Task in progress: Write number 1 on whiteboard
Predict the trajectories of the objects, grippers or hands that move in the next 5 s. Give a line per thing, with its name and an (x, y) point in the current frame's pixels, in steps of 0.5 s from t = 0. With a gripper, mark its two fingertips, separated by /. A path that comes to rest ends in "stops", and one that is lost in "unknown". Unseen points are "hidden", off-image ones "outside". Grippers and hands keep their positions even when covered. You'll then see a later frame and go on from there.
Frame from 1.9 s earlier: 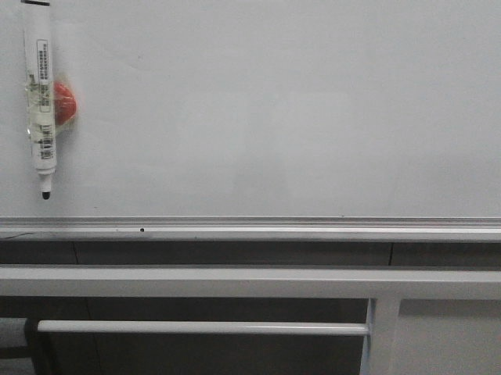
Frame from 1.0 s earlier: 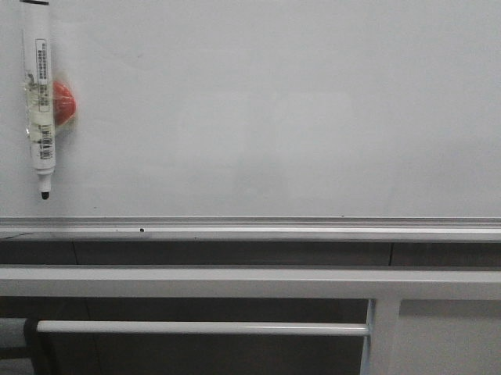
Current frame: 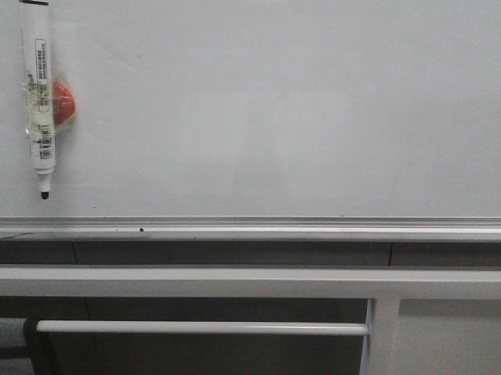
white marker with taped red magnet: (42, 98) (42, 98) (42, 98) (42, 98) (42, 98) (42, 98) (42, 98) (42, 98) (41, 98) (104, 129) (158, 206)
left gripper: outside outside outside outside outside (31, 175)/(0, 227) (59, 149)/(0, 198) (85, 142)/(31, 181) (70, 141)/(40, 178) (108, 174)/(116, 190) (143, 246)/(157, 267)

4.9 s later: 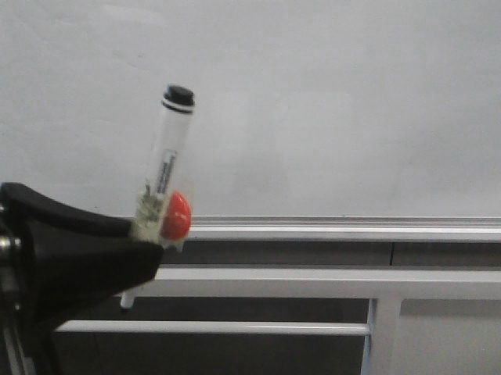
white marker with taped red magnet: (156, 199) (167, 233) (182, 250) (211, 204) (222, 197) (228, 194) (233, 188) (237, 182) (344, 14) (474, 102) (437, 100)
left gripper: (142, 242)/(157, 262) (144, 263)/(153, 287) (151, 267)/(156, 297) (178, 216)/(184, 249) (190, 208)/(196, 244) (191, 201)/(198, 243) (167, 164)/(178, 238) (143, 127)/(157, 233) (20, 141)/(17, 176) (16, 148)/(16, 168) (18, 145)/(17, 165)
right gripper: outside outside (351, 111)/(339, 211) (300, 116)/(268, 210) (271, 126)/(241, 196) (258, 138)/(241, 179) (263, 134)/(250, 170) (268, 129)/(260, 160) outside outside outside

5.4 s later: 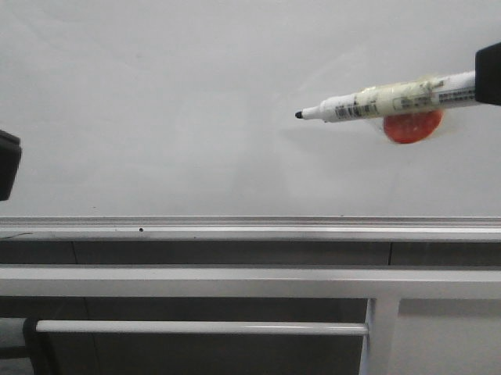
white marker with taped red magnet: (407, 99) (408, 58) (398, 60) (376, 106) (362, 163) (353, 232) (320, 274) (265, 221) (270, 189) (270, 171) (264, 174)
left gripper: (19, 142)/(18, 162) (18, 141)/(18, 161) (18, 139)/(18, 159) (18, 139)/(18, 159) (18, 139)/(18, 159) (18, 139)/(18, 159) (30, 138)/(33, 180) (69, 139)/(78, 224) (146, 156)/(161, 240) (198, 170)/(214, 245) (210, 177)/(222, 231)
right gripper: (481, 66)/(477, 84) (484, 24)/(479, 44) (468, 28)/(462, 46) (429, 78)/(424, 94) (402, 140)/(398, 153) (397, 202)/(390, 223) (369, 228)/(361, 258) (295, 169)/(292, 189) (295, 137)/(293, 155) (293, 118)/(292, 135) (287, 119)/(286, 137)

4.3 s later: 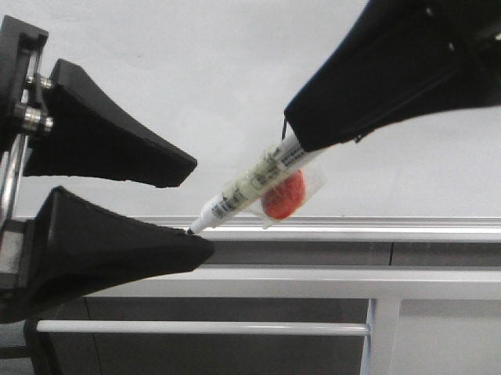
white marker with taped red magnet: (272, 170) (267, 173) (261, 175) (257, 167) (255, 151) (214, 105) (141, 130) (111, 175) (99, 145) (95, 127) (102, 127)
left gripper: (193, 166)/(211, 250) (205, 174)/(219, 236) (218, 182)/(227, 223) (220, 182)/(228, 211) (215, 175)/(224, 201) (186, 143)/(200, 161) (129, 173)/(144, 186) (102, 214)/(124, 231) (103, 184)/(134, 207) (107, 166)/(144, 192) (117, 167)/(154, 192)
right gripper: (296, 117)/(294, 134) (289, 119)/(288, 136) (283, 120)/(283, 138) (293, 91)/(266, 108) (314, 42)/(242, 58) outside outside outside outside outside outside

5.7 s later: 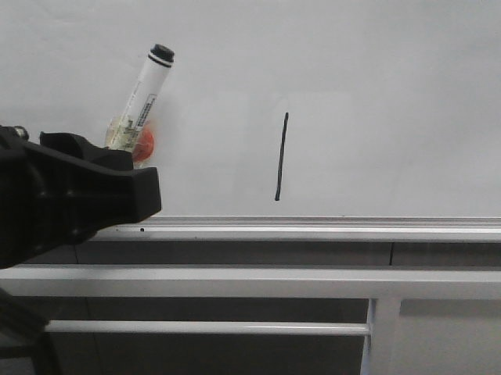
left gripper: (130, 166)/(158, 191) (121, 157)/(134, 212) (112, 148)/(110, 234) (115, 145)/(116, 216) (121, 144)/(128, 188) (127, 142)/(140, 160) outside outside outside outside outside

